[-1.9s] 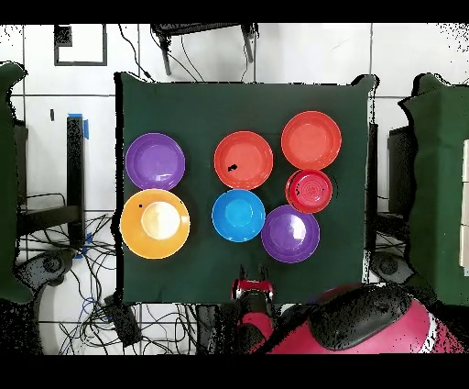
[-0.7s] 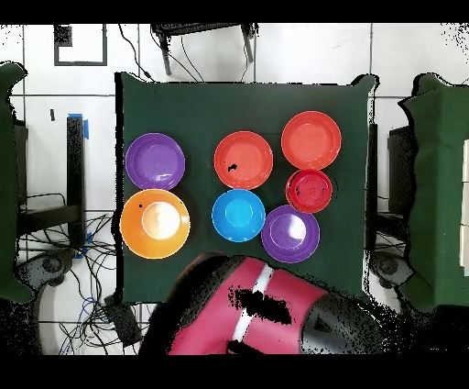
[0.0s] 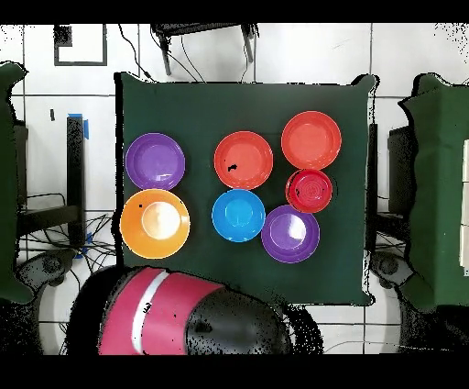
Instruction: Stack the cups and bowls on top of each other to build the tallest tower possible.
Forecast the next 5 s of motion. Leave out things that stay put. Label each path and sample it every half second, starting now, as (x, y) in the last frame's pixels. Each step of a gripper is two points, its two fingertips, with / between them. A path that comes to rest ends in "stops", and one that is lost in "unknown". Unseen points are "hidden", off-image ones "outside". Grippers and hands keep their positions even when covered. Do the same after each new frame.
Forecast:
gripper: (223, 293)/(234, 287) (222, 285)/(232, 278) (225, 280)/(234, 273) (231, 272)/(241, 265) (230, 260)/(240, 253) (223, 243)/(233, 235) (221, 235)/(230, 228) (221, 235)/(231, 227) (219, 235)/(229, 227) (223, 231)/(223, 231) (223, 230)/(223, 230)

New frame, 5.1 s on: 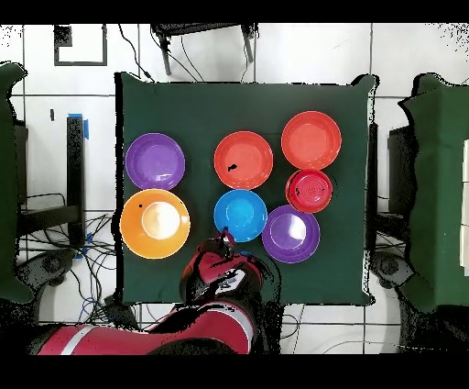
blue bowl: (240, 216) (241, 219) (229, 222) (221, 242) (224, 260) (230, 262) (238, 247) (247, 229) (254, 223) (255, 217) (255, 210)
gripper: (223, 230)/(223, 230) (219, 228)/(219, 228) (206, 232)/(206, 232) (194, 248)/(194, 248) (200, 264)/(200, 264) (203, 268)/(203, 268) (211, 248)/(211, 248) (219, 230)/(219, 230) (226, 225)/(226, 225) (227, 220)/(227, 220) (228, 215)/(228, 215)

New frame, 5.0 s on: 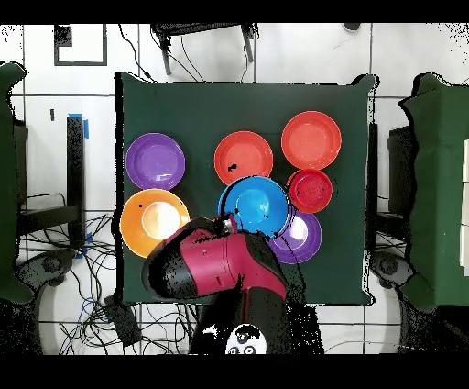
blue bowl: (255, 210) (262, 205) (272, 194) (270, 188) (264, 179) (262, 174) (264, 171) (270, 170) (280, 169) (286, 168) (288, 169)
gripper: (227, 215)/(227, 215) (233, 213)/(233, 213) (243, 202)/(243, 202) (241, 194)/(241, 194) (235, 188)/(235, 188) (233, 184)/(233, 184) (235, 182)/(235, 182) (241, 182)/(241, 182) (250, 181)/(250, 181) (259, 181)/(259, 181) (259, 181)/(259, 181)

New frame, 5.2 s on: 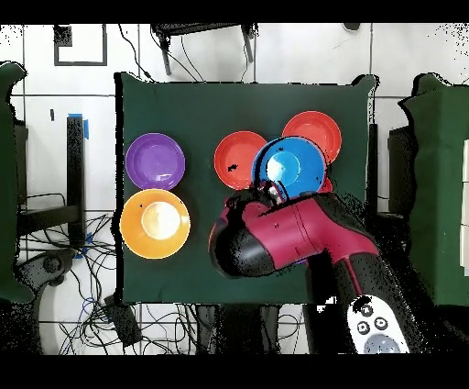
blue bowl: (289, 170) (305, 175) (316, 180) (318, 183) (319, 186) (320, 190) (318, 191) (315, 189) (314, 191) (314, 192) (311, 193)
gripper: (262, 183)/(262, 183) (277, 189)/(277, 189) (291, 195)/(291, 195) (290, 197)/(290, 197) (291, 202)/(291, 202) (296, 205)/(296, 205) (289, 205)/(289, 205) (289, 205)/(289, 205) (290, 207)/(290, 207) (288, 207)/(288, 207) (285, 210)/(285, 210)

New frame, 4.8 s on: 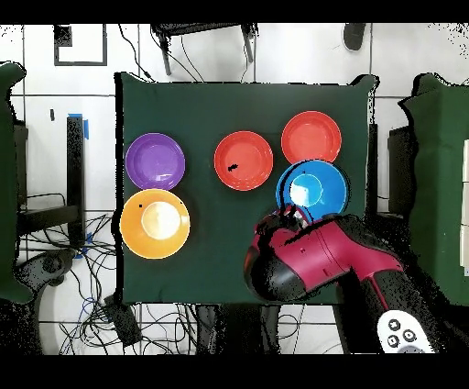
blue bowl: (311, 192) (310, 195) (312, 197) (315, 197) (314, 197) (311, 195) (309, 193) (308, 193) (306, 192) (302, 193) (301, 193)
gripper: (286, 207)/(286, 207) (284, 212)/(284, 212) (287, 213)/(287, 213) (291, 213)/(291, 213) (289, 212)/(289, 212) (286, 210)/(286, 210) (284, 209)/(284, 209) (283, 208)/(283, 208) (282, 208)/(282, 208) (278, 210)/(278, 210) (276, 209)/(276, 209)

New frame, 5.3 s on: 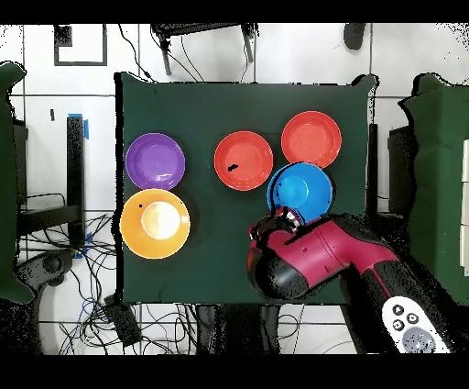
blue bowl: (300, 193) (298, 192) (298, 191) (297, 188) (299, 187) (302, 186) (306, 185) (312, 186) (316, 186) (320, 184) (322, 183)
gripper: (276, 209)/(276, 209) (274, 208)/(274, 208) (274, 207)/(274, 207) (272, 205)/(272, 205) (275, 204)/(275, 204) (277, 202)/(277, 202) (282, 202)/(282, 202) (288, 203)/(288, 203) (292, 203)/(292, 203) (297, 203)/(297, 203) (300, 202)/(300, 202)

